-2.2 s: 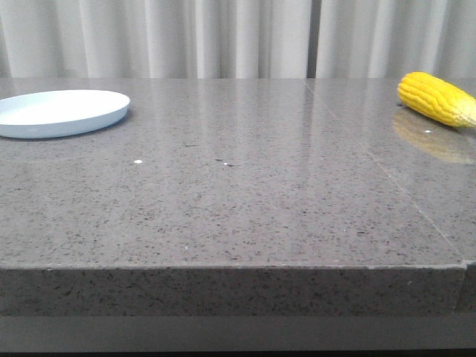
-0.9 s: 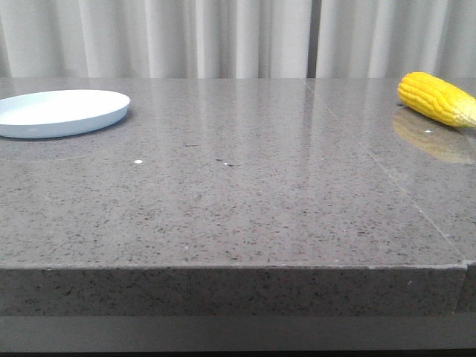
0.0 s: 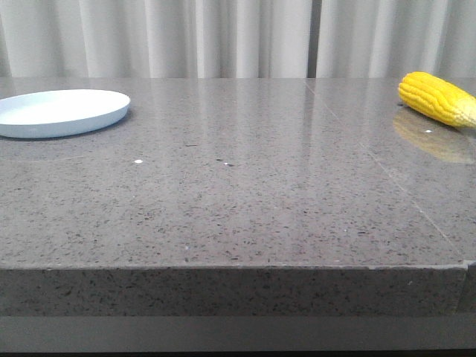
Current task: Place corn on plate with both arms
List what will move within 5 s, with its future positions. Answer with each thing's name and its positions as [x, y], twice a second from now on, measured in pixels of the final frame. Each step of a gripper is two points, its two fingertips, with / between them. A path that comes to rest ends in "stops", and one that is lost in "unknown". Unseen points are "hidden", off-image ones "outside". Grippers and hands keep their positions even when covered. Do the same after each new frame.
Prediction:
light blue plate: [54, 113] [54, 113] [54, 113] [54, 113] [55, 113] [55, 112] [107, 101] [171, 88] [213, 94] [229, 123] [238, 140]
left gripper: outside outside outside outside outside [11, 115]/[1, 119] [57, 100]/[47, 104] [111, 82]/[102, 85] [143, 70]/[128, 74] [146, 68]/[119, 73] [147, 67]/[114, 72]

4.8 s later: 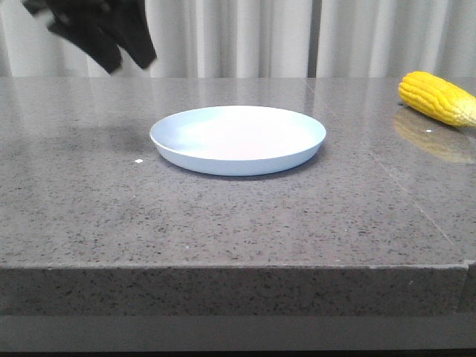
yellow corn cob: [438, 100] [438, 100] [438, 100] [438, 100] [438, 100] [440, 100] [435, 79] [402, 39] [284, 55] [250, 97] [246, 118]
right gripper: outside outside outside outside outside outside [400, 95]/[450, 86] [374, 58]/[415, 46] [254, 74]/[298, 64] [213, 105]/[266, 101] outside

